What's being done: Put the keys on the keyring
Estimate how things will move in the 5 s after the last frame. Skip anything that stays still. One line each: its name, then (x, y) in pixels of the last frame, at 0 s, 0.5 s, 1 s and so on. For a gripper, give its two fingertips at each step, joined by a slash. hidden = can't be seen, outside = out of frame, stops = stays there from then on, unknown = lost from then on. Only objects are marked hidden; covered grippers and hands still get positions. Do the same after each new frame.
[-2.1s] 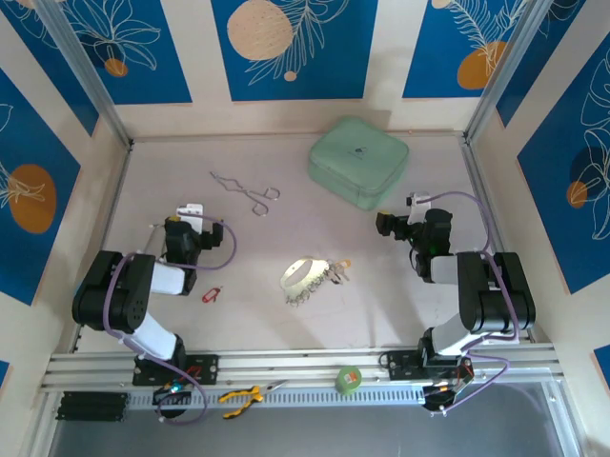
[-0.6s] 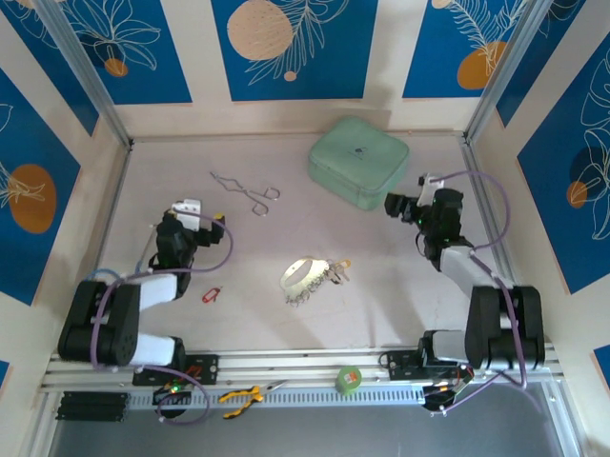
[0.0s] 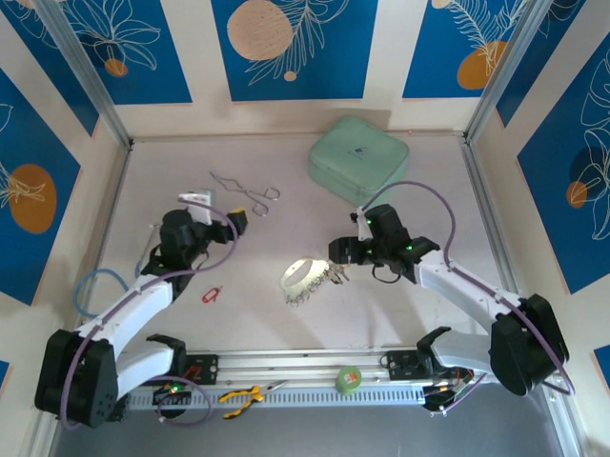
large metal keyring with keys: (312, 279) (312, 279) (312, 279) (312, 279) (312, 279) (312, 279) (312, 278) (313, 277) (314, 271) (317, 261) (308, 263)
robot's left gripper: (214, 209)/(243, 212) (259, 268)/(281, 276) (277, 293)/(293, 298) (284, 297)/(295, 301) (284, 299)/(291, 301) (285, 299)/(288, 300) (286, 296)/(286, 297) (284, 297)/(285, 297) (289, 280)/(290, 280) (296, 252)/(296, 252) (305, 243)/(305, 243)
robot's right gripper: (331, 250)/(351, 249) (337, 259)/(354, 261) (341, 256)/(358, 259) (345, 257)/(362, 261) (346, 257)/(363, 261) (347, 256)/(364, 260) (348, 255)/(364, 259) (347, 256)/(362, 260) (342, 253)/(357, 255) (340, 231)/(354, 229) (329, 246)/(334, 235)

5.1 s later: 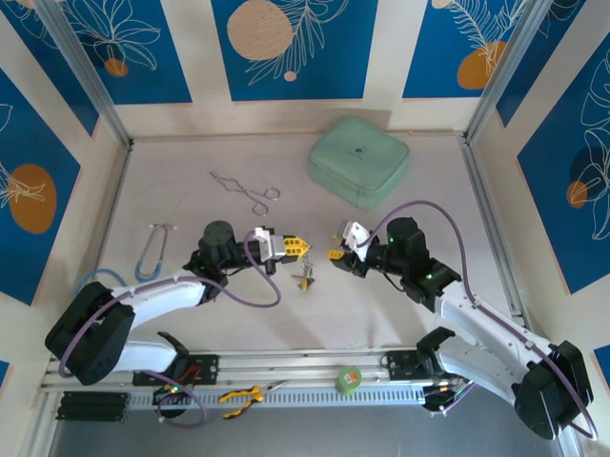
large metal keyring with keys: (306, 264) (310, 276) (312, 279) (312, 280) (309, 283) (307, 286) stops
robot's left gripper: (307, 246)/(307, 247) (310, 259)/(310, 260) (311, 261)/(311, 262) (311, 261)/(311, 262) (291, 245)/(295, 267) (291, 255)/(293, 270) (293, 261)/(294, 273) (296, 267)/(295, 282) (297, 278)/(295, 290) (296, 291)/(294, 299) (292, 263)/(293, 278)
robot's right gripper: (326, 252)/(331, 241) (317, 267)/(318, 257) (311, 269)/(312, 264) (312, 266)/(312, 266) (312, 266)/(312, 266) (307, 272)/(307, 272) stops

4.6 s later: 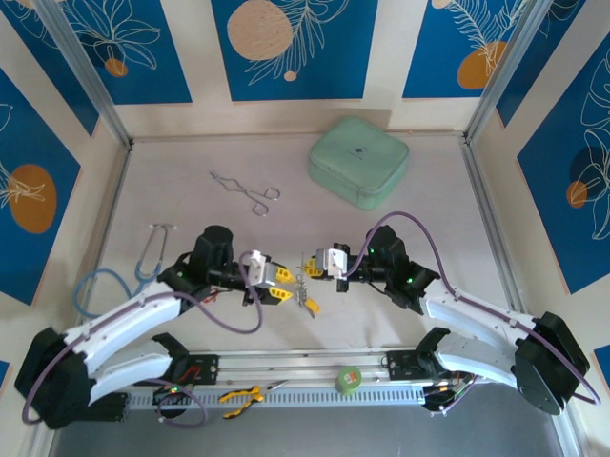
robot's left gripper: (293, 283)/(292, 295) (294, 262)/(295, 275) (298, 267)/(298, 275) (298, 274)/(298, 275) (297, 273)/(297, 274) (293, 264)/(294, 279) (291, 270)/(293, 282) (297, 272)/(298, 281) (298, 275)/(298, 276) (297, 279)/(297, 279) (296, 280)/(296, 281)

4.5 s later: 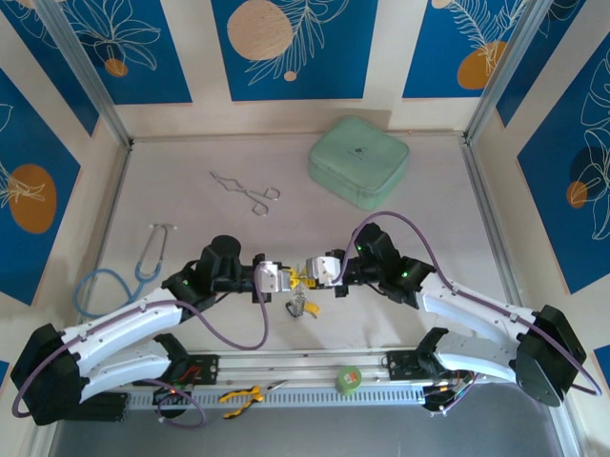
robot's left gripper: (297, 279)/(297, 279) (296, 280)/(296, 281) (269, 248)/(280, 274) (225, 269)/(248, 270) (194, 297)/(215, 285) (188, 305)/(210, 291) (202, 298)/(218, 292) (204, 288)/(223, 284) (211, 296)/(228, 293) (212, 282)/(227, 283) (211, 288)/(224, 290)

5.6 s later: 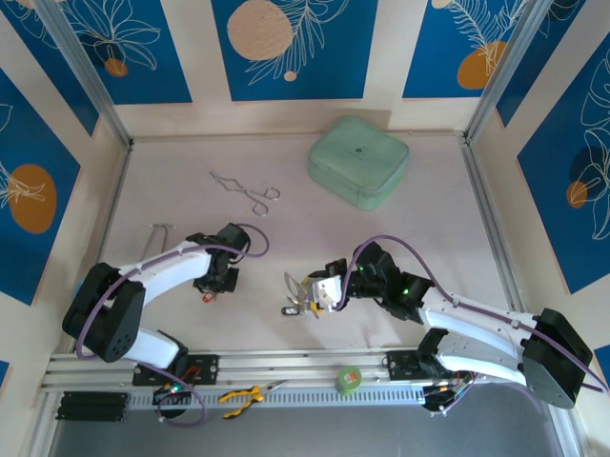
key with red tag: (212, 294) (240, 285) (255, 289) (255, 289) (254, 287) (263, 262) (281, 269) (285, 279) stops
robot's left gripper: (216, 287)/(217, 287) (245, 281)/(246, 282) (253, 284)/(254, 284) (252, 284)/(255, 284) (253, 279)/(253, 279) (262, 255)/(262, 256) (280, 266)/(280, 267) (286, 278)/(286, 279) stops
robot's right gripper: (303, 285)/(303, 285) (304, 285)/(304, 285) (304, 285)/(304, 285) (304, 285)/(304, 285) (304, 285)/(304, 285) (303, 279)/(303, 279) (294, 280)/(294, 280) (294, 280)/(294, 280) (294, 279)/(294, 279) (294, 277)/(294, 277) (293, 274)/(293, 274)

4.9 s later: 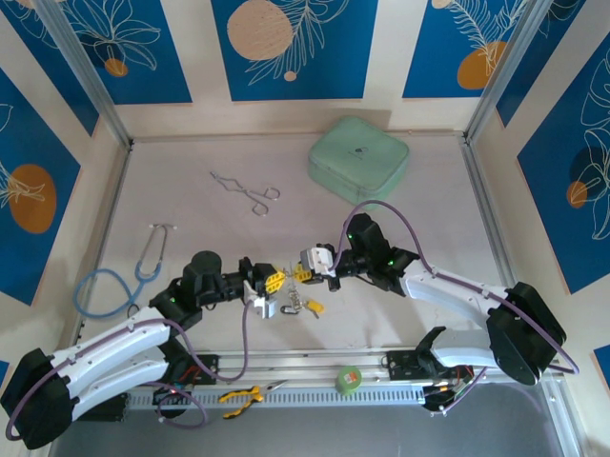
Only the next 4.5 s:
robot's left gripper: (284, 275)/(284, 278) (271, 261)/(275, 279) (283, 270)/(285, 281) (281, 273)/(282, 277) (283, 280)/(283, 281) (281, 279)/(282, 289) (279, 270)/(281, 278) (281, 273)/(282, 278) stops

